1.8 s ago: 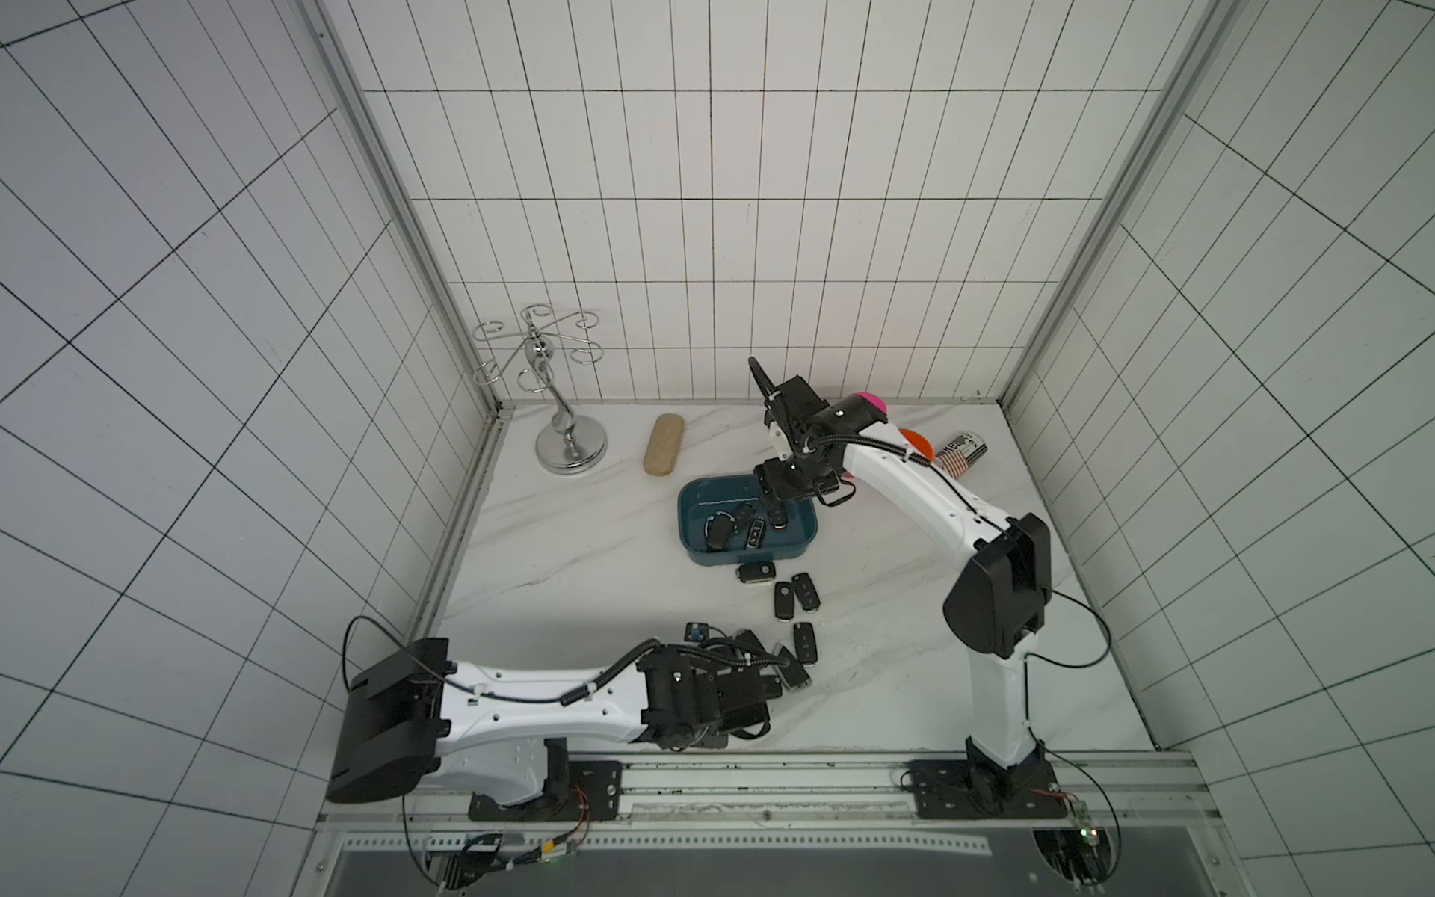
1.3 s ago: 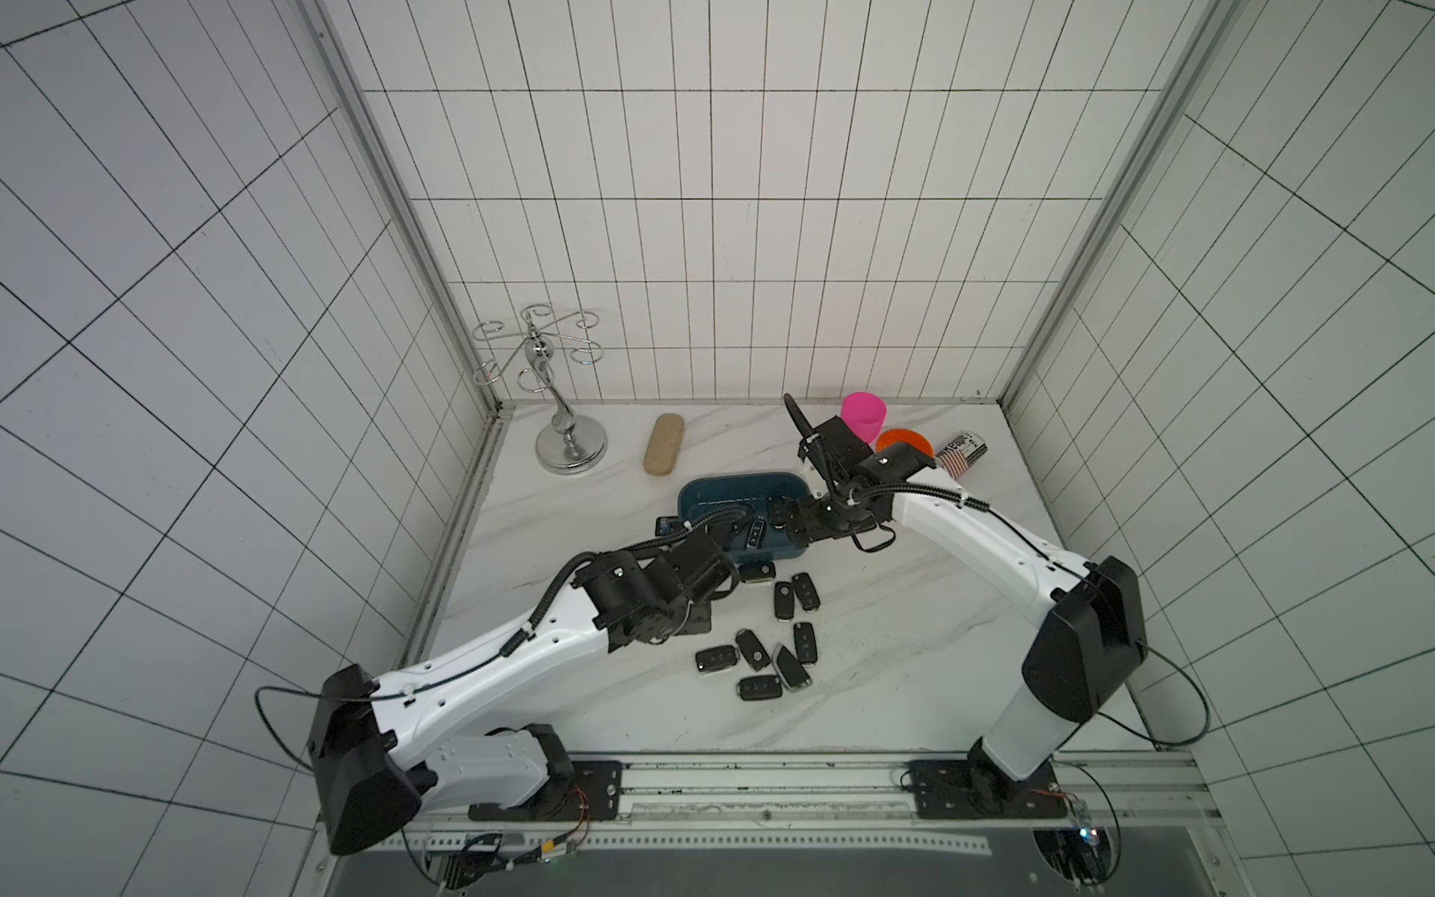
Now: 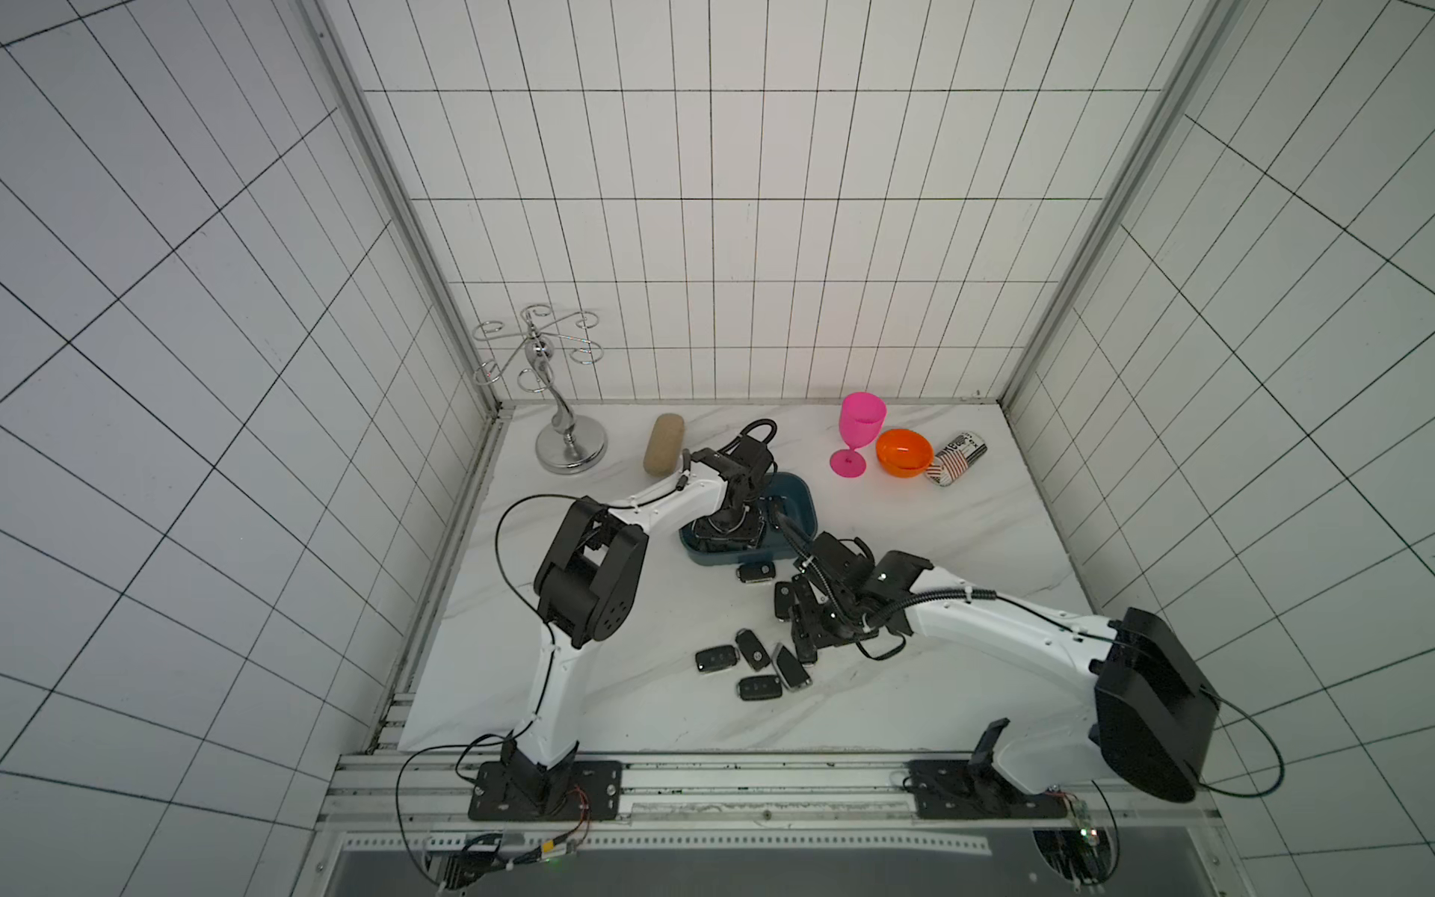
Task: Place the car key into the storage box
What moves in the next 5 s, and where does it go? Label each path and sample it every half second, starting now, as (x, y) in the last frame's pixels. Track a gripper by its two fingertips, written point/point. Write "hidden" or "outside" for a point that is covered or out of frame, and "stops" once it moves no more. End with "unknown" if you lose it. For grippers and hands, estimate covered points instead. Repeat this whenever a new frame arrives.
black car key: (805, 641) (805, 641) (805, 641) (812, 643) (837, 627) (828, 573) (776, 515) stops
left gripper: (726, 549)/(747, 540) (718, 548)/(747, 540) (711, 548)/(738, 534) (711, 549)/(719, 523) (701, 558)/(704, 528) (697, 599)/(700, 562) (713, 666)/(726, 626) (725, 692)/(749, 655) stops
right gripper: (792, 628)/(805, 659) (790, 634)/(806, 659) (792, 641)/(808, 659) (803, 644)/(816, 657) (827, 628)/(840, 642) (817, 573)/(828, 588) (764, 510)/(775, 526) stops

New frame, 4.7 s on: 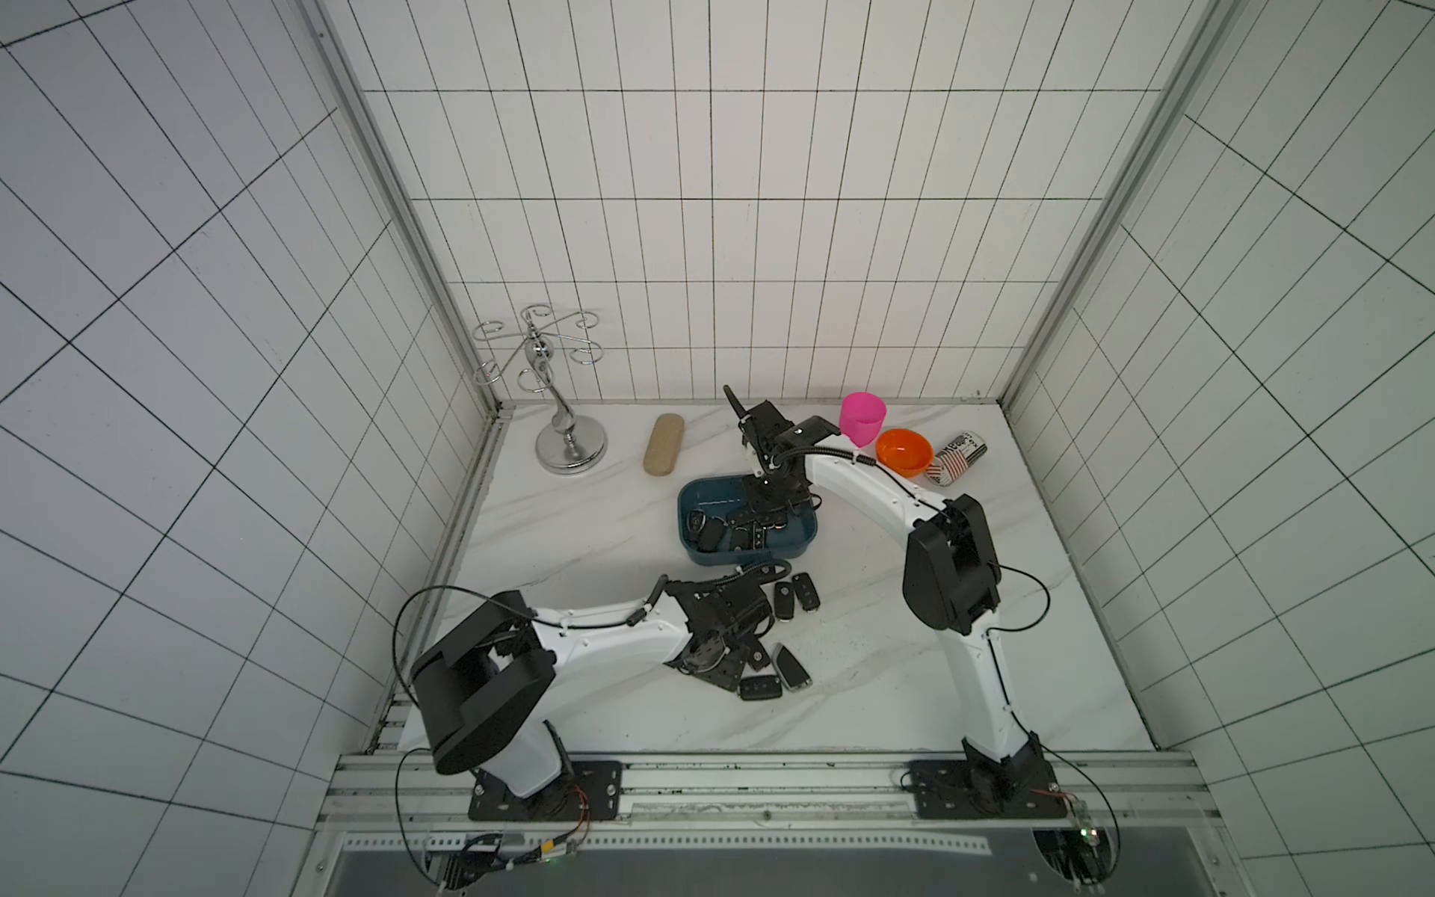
left gripper: (731, 688)/(753, 655) (739, 687)/(757, 660) (741, 686)/(755, 666) (740, 686)/(753, 668) (727, 676)/(735, 658) (725, 600)/(733, 583) (720, 552)/(733, 539) (712, 549)/(727, 540) stops
right gripper: (760, 507)/(771, 523) (757, 512)/(768, 528) (754, 512)/(767, 529) (750, 510)/(767, 531) (747, 506)/(767, 531) (769, 479)/(783, 510) (809, 522)/(819, 558) (814, 615)/(826, 653) (784, 649)/(802, 679) (776, 658)/(796, 684) (782, 667)/(796, 682)

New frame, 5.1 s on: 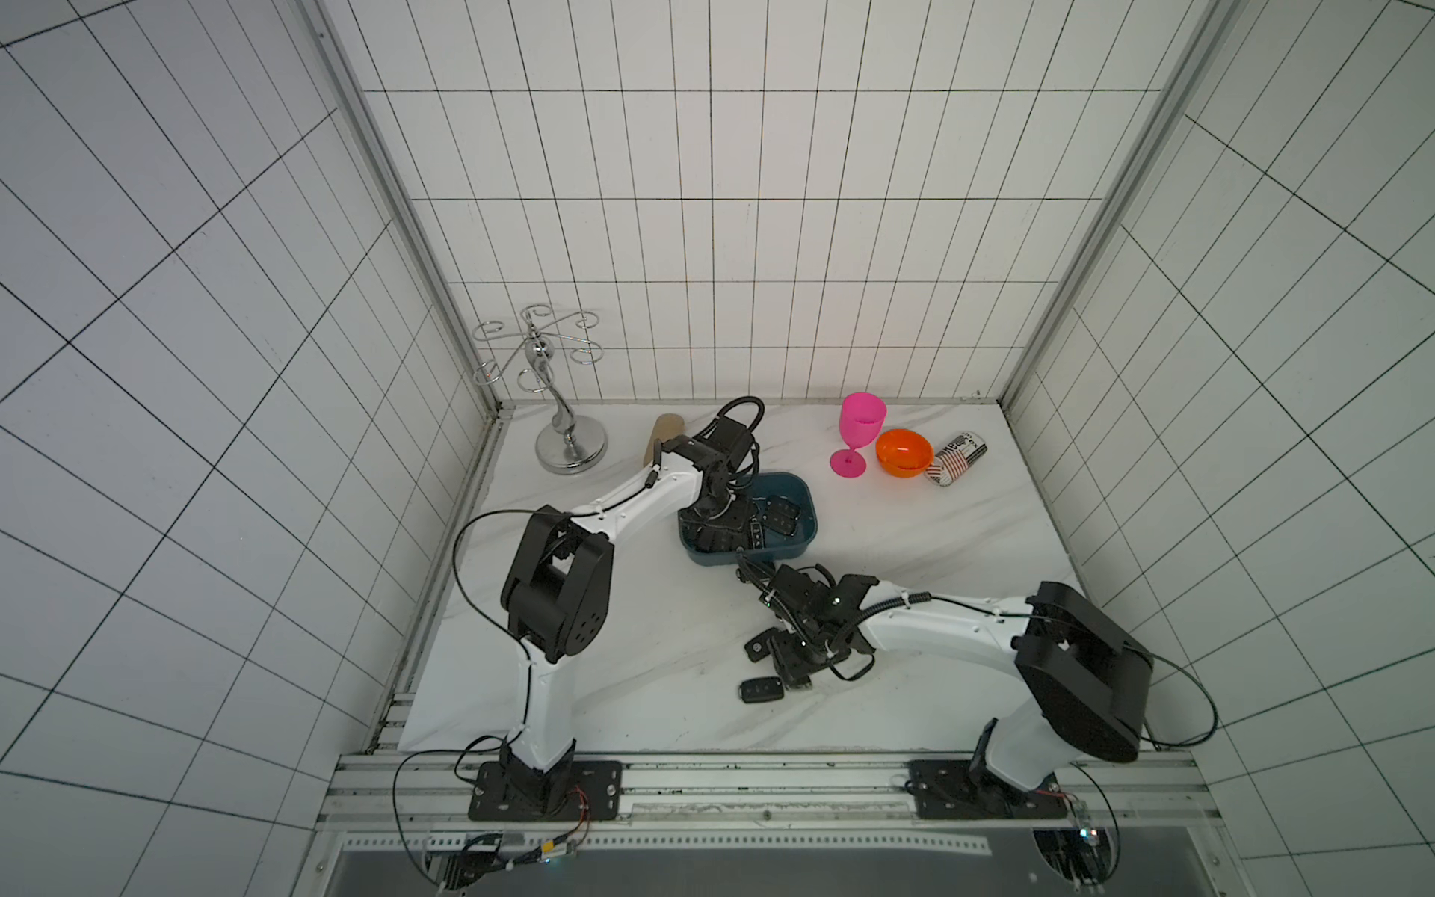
black car key: (794, 668) (811, 665) (854, 636) (794, 529) (762, 523) stops
left gripper: (704, 549)/(738, 543) (719, 551)/(736, 530) (720, 641)/(732, 603) (727, 730)/(746, 692) (743, 747)/(763, 711) (757, 749)/(779, 715) (770, 745)/(791, 716) (775, 735)/(790, 717) (778, 734)/(791, 718) (780, 735)/(793, 720) (768, 737)/(781, 722)
right gripper: (783, 668)/(796, 682) (799, 666)/(815, 680) (845, 636)/(859, 651) (782, 526)/(796, 542) (749, 518)/(762, 534) (749, 518)/(762, 534) (748, 517)/(762, 534) (743, 512)/(762, 534) (737, 504)/(756, 529) (730, 495)/(748, 524) (734, 481)/(748, 514)

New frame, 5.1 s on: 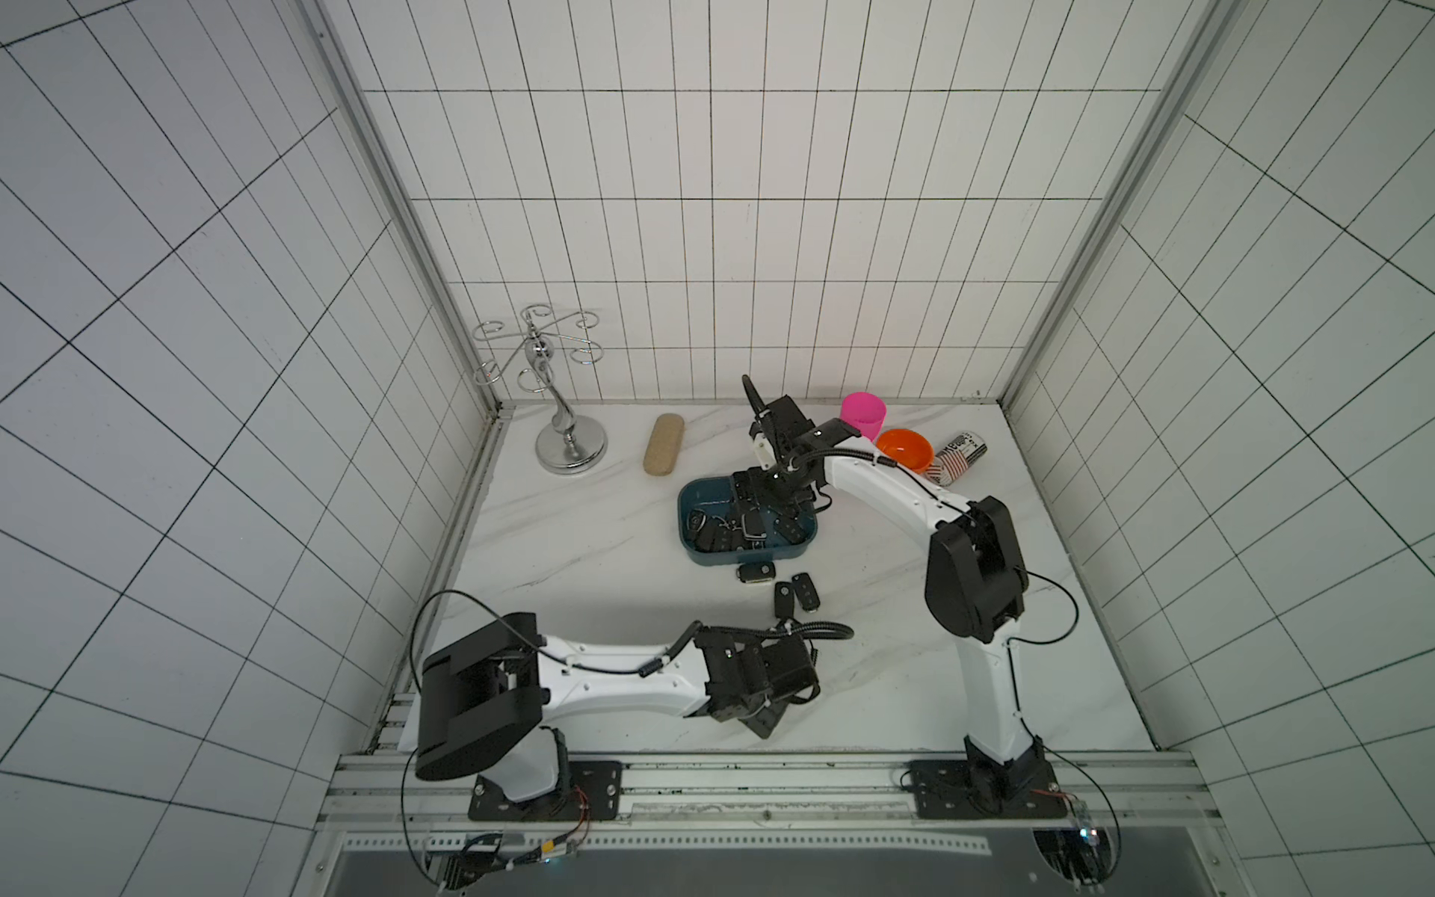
black car key: (805, 590) (805, 590) (805, 590) (805, 590) (805, 590) (805, 590) (805, 590) (805, 590) (818, 612) (803, 556) (768, 518)
left gripper: (765, 738)/(778, 722) (738, 579)/(744, 563) (720, 549)/(735, 540) (713, 547)/(729, 538) (713, 547)/(729, 538) (711, 547)/(736, 538) (711, 547)/(744, 536) (717, 540)/(724, 511) (706, 570)/(709, 536) (720, 619)/(724, 581) (732, 681)/(748, 640)
right gripper: (735, 478)/(749, 511) (814, 502)/(818, 534) (836, 567)/(843, 605) (815, 602)/(827, 637) (802, 610)/(818, 643) (794, 605)/(809, 638) (796, 605)/(809, 626) (798, 599)/(809, 614) (809, 623)/(821, 641) (796, 567)/(807, 585) (752, 522)/(763, 539)

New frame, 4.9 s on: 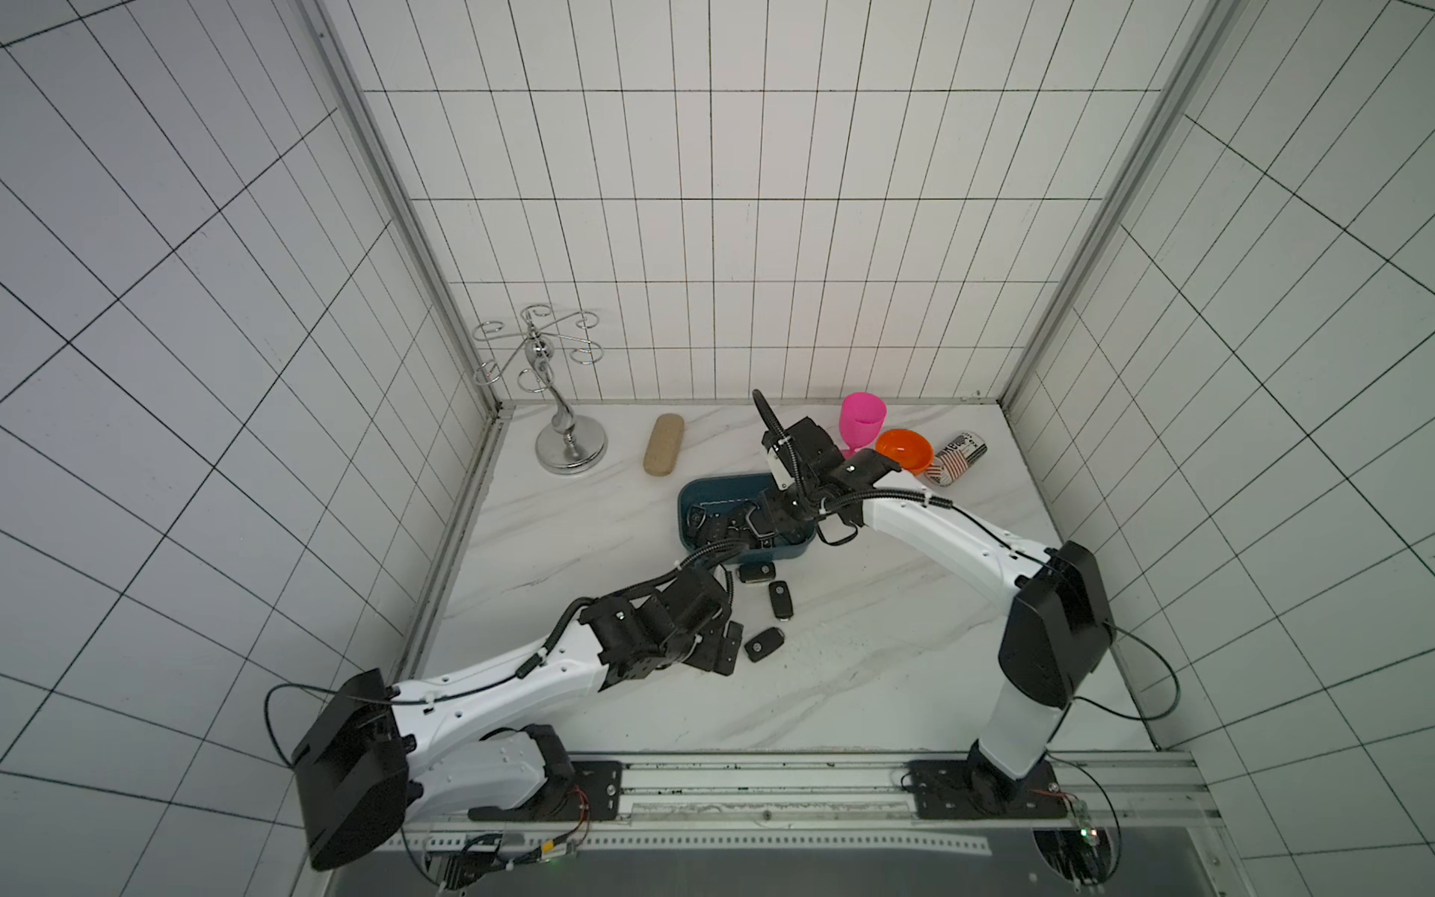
black car key: (765, 644) hidden hidden hidden hidden hidden hidden hidden hidden hidden (715, 529)
left gripper: (729, 675)/(742, 632) (747, 706)/(771, 668) (765, 704)/(794, 671) (772, 694)/(793, 671) (757, 670)/(772, 654) (720, 566)/(730, 548) (712, 542)/(726, 530) (709, 540)/(724, 531) (706, 543)/(729, 534) (704, 545)/(735, 536) (709, 547)/(742, 534)
right gripper: (751, 523)/(762, 540) (756, 518)/(767, 534) (756, 516)/(767, 531) (753, 514)/(765, 529) (753, 514)/(765, 529) (753, 514)/(765, 529) (758, 509)/(773, 535) (792, 509)/(803, 540) (789, 610)/(805, 646) (767, 621)/(783, 657) (771, 619)/(785, 646)

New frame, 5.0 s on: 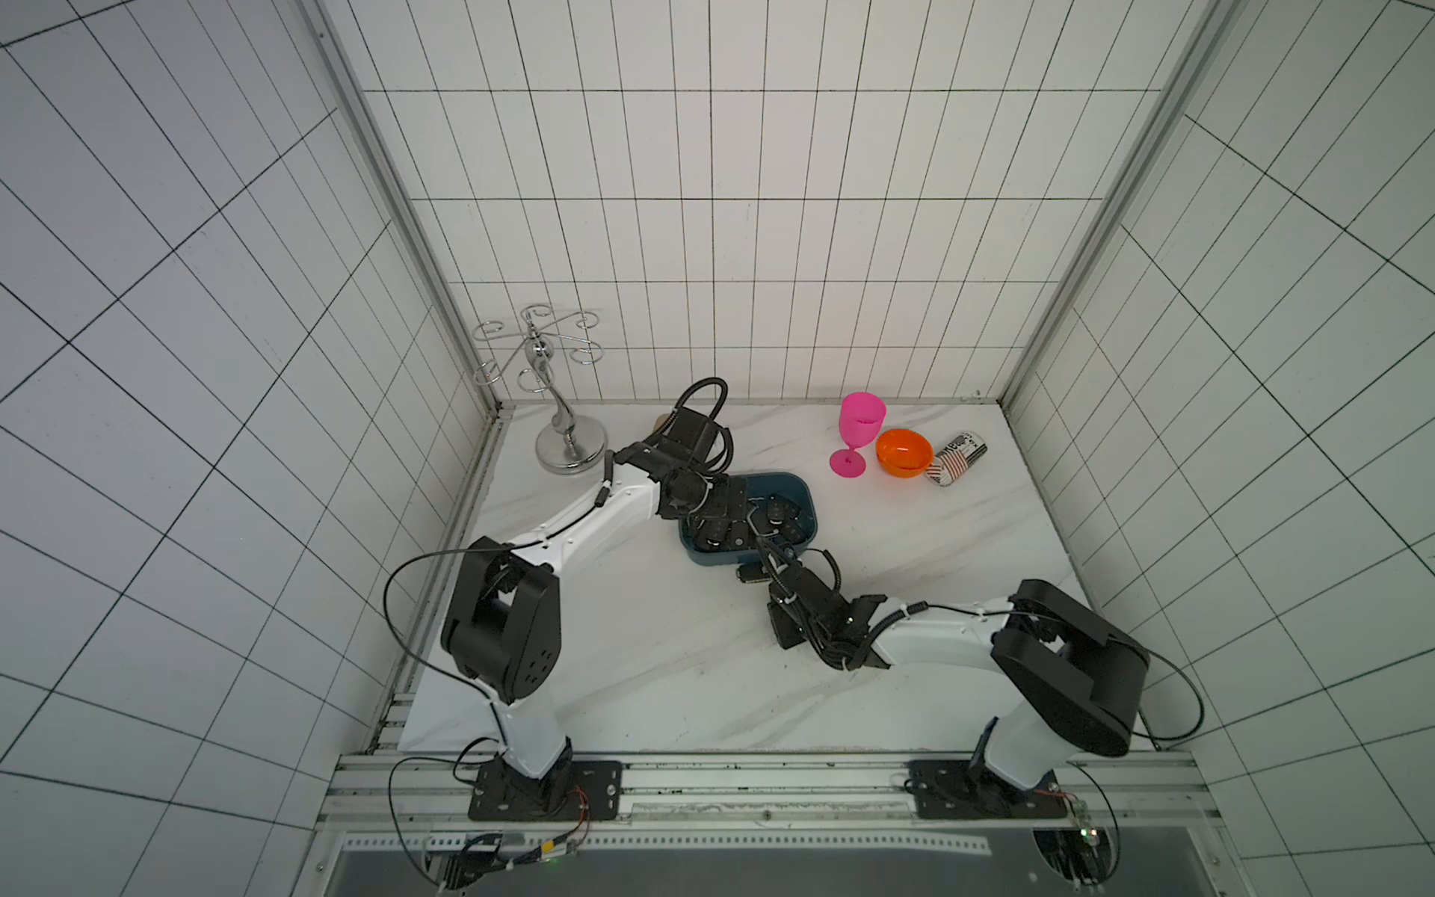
black car key: (780, 599) (776, 608) (809, 603) (749, 546) (714, 528) (713, 529) hidden hidden (704, 527) stops
left gripper: (709, 547)/(742, 534) (715, 572)/(726, 531) (731, 650)/(740, 610) (717, 652)/(726, 610) (709, 653)/(718, 610) (707, 642)/(710, 603) (724, 610)/(725, 576) (738, 613)/(741, 579) (768, 627)/(777, 597) (737, 594)/(765, 585) (742, 583)/(765, 576)
right gripper: (771, 619)/(785, 646) (771, 628)/(785, 650) (809, 623)/(825, 650) (739, 556)/(753, 575) (701, 533)/(714, 548) (699, 532)/(713, 548) (700, 524)/(717, 547) (710, 510)/(729, 541) (749, 493)/(761, 529) (816, 475)/(821, 513) (832, 482)/(839, 520)

